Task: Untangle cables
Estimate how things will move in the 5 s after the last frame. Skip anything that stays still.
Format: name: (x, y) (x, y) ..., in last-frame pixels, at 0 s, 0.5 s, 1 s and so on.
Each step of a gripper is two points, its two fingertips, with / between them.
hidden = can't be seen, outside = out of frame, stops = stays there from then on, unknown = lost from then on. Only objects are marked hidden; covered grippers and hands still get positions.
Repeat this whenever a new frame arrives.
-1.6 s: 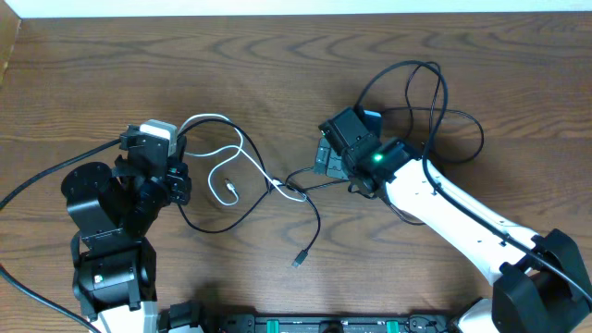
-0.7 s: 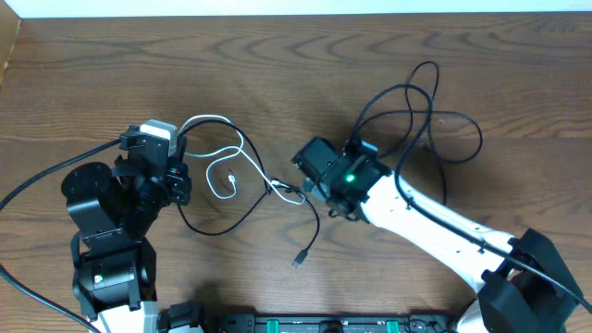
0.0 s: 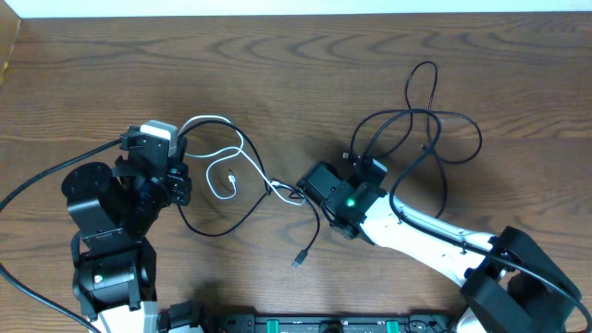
white cable: (228, 159) (228, 160) (228, 160) (236, 159) (244, 159) (252, 158) (246, 158) (207, 165) (151, 179) (127, 190) (130, 190)
short black cable: (243, 191) (243, 191) (243, 191) (249, 184) (255, 177) (261, 170) (252, 169) (220, 174) (190, 184) stops
long black cable: (405, 151) (405, 151) (405, 151) (409, 144) (414, 137) (418, 130) (449, 134) (454, 139) (432, 148) (418, 157) (409, 164)
robot's left gripper: (181, 138)/(183, 138) (181, 139)/(183, 140) (181, 139)/(183, 140) (182, 139)/(184, 140) (182, 139)/(184, 140) (182, 140)/(184, 140) (180, 140)/(182, 140) (98, 158)/(100, 157) (51, 194)/(52, 192) (77, 178)/(78, 176) (86, 173)/(87, 172)
robot's right gripper: (326, 181)/(361, 207) (336, 168)/(366, 191) (337, 170)/(366, 191) (356, 174)/(357, 174) (360, 131)/(360, 131) (474, 110)/(474, 110) (574, 135)/(574, 135) outside outside (522, 111)/(522, 111) (401, 176)/(410, 179)

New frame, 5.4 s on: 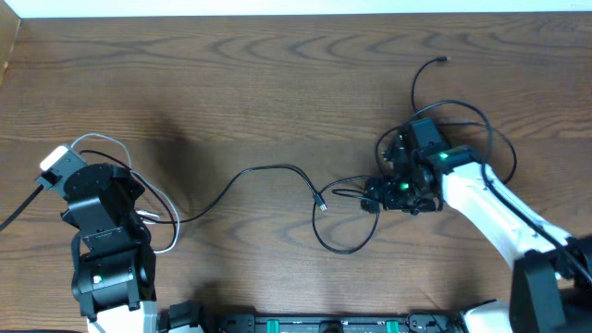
long black cable: (408, 165) (409, 161) (409, 159) (409, 148) (410, 142) stops
robot's right gripper: (363, 204)/(399, 204) (350, 186)/(386, 178) (358, 191)/(392, 174) (351, 141)/(387, 154) (362, 137)/(379, 174) (379, 136)/(390, 166) (391, 135)/(404, 164) (374, 116)/(399, 148) (378, 179)/(421, 193) (345, 218)/(389, 221) (330, 221)/(371, 222)

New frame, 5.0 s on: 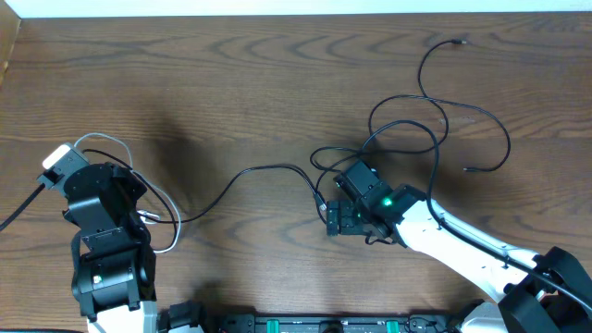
white cable: (130, 190) (130, 190) (130, 190) (130, 190) (130, 190) (130, 190) (130, 190) (130, 190) (130, 190) (134, 189) (143, 187)
long black cable: (410, 142) (410, 142) (410, 142) (410, 142) (407, 141) (407, 141) (407, 141) (407, 141) (404, 137) (410, 132) (424, 127)
robot's right gripper: (330, 221)/(371, 222) (350, 231)/(394, 235) (361, 229)/(384, 233) (361, 220)/(377, 224) (367, 209)/(367, 209) (344, 205)/(384, 218) (337, 206)/(365, 224) (348, 209)/(368, 224) (334, 204)/(350, 216) (339, 210)/(339, 210) (392, 205)/(392, 205)

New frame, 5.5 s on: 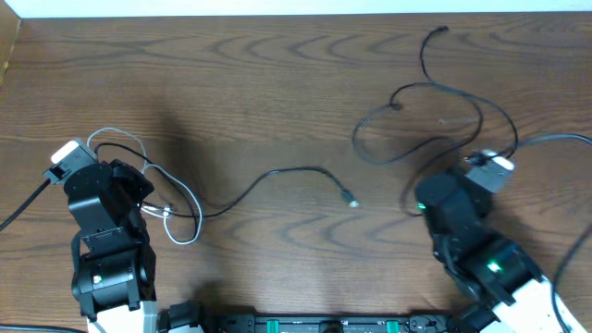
white cable: (151, 185) (160, 190) (170, 190) (174, 191) (183, 192) (202, 192) (212, 191) stops
short black cable: (207, 189) (211, 193) (218, 193) (220, 194) (228, 194) (233, 194) (238, 192) stops
long black cable: (438, 123) (489, 112) (511, 111) (512, 109) (519, 107) (521, 107) (521, 107) (521, 107) (521, 107) (521, 107) (527, 108)
robot's left gripper: (103, 165)/(105, 164) (125, 164)/(126, 163) (144, 159)/(146, 158) (152, 160)/(153, 159) (176, 159)/(178, 158) (203, 155)/(204, 155) (220, 152)/(222, 152) stops
robot's right gripper: (455, 165)/(455, 165) (570, 152)/(570, 152) outside outside outside outside outside (566, 92)/outside (488, 89)/(528, 86) (465, 87)/(502, 97) (451, 71)/(460, 84)

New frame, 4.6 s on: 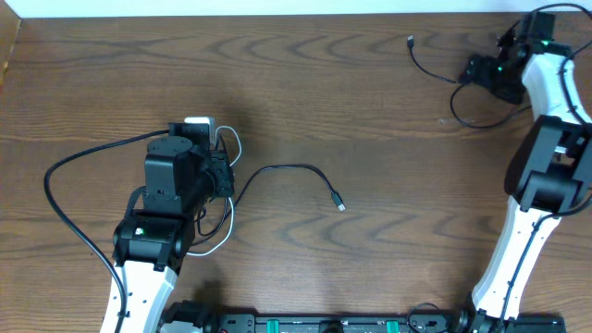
white cable: (212, 191) (212, 191) (212, 191) (212, 191) (212, 191) (212, 189) (211, 179) stops
short black cable: (238, 192) (238, 192) (238, 192) (238, 192) (238, 192) (237, 191) (233, 180) (229, 176) stops
long black cable: (521, 107) (528, 109) (537, 110) (551, 118) (564, 128) stops
robot's left gripper: (220, 152)/(222, 152) (220, 152)/(222, 152) (220, 152)/(222, 152) (220, 152)/(222, 152) (220, 152)/(222, 152) (218, 152)/(224, 152) (209, 147)/(231, 148) (121, 147)/(150, 137) (56, 180)/(76, 163) (44, 207)/(58, 188) (46, 208)/(60, 189)
robot's right gripper: (461, 78)/(497, 93) (450, 73)/(457, 83) (458, 84)/(458, 84) (543, 111)/(543, 111) (585, 111)/(590, 122) (480, 73)/(511, 91) (374, 109)/(403, 103) (307, 164)/(332, 136) (257, 167)/(275, 130) (228, 165)/(242, 129) (230, 180)/(241, 151)

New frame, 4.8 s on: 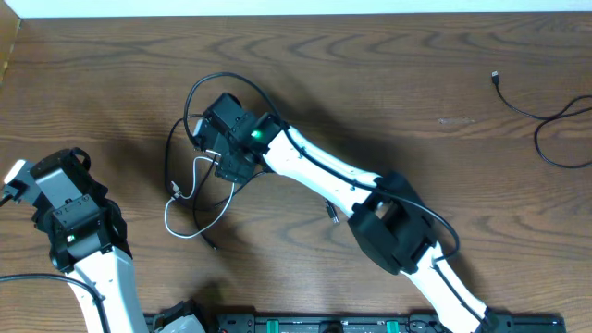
white cable: (209, 178) (209, 177) (208, 177) (212, 177) (267, 141) (354, 115) (442, 90) (354, 67) (327, 61) (282, 71) (308, 104)
short black cable: (229, 176) (229, 176) (229, 176) (229, 176) (252, 166) (342, 137) (433, 108) (430, 104) (413, 111) (372, 127) (344, 143)
robot's left gripper: (45, 208)/(59, 188) (48, 209)/(62, 190) (51, 210)/(65, 191) (53, 209)/(67, 190) (69, 198)/(83, 180) (76, 193)/(90, 175) (81, 190)/(95, 173) (89, 185)/(103, 168) stops
robot's right gripper: (227, 173)/(239, 141) (230, 182)/(240, 156) (220, 178)/(230, 154) (234, 169)/(234, 169) (304, 84)/(304, 84) (485, 36)/(485, 36) (463, 40)/(463, 40) (323, 46)/(323, 46) (320, 15)/(320, 15) (269, 8)/(269, 8) (328, 34)/(328, 34)

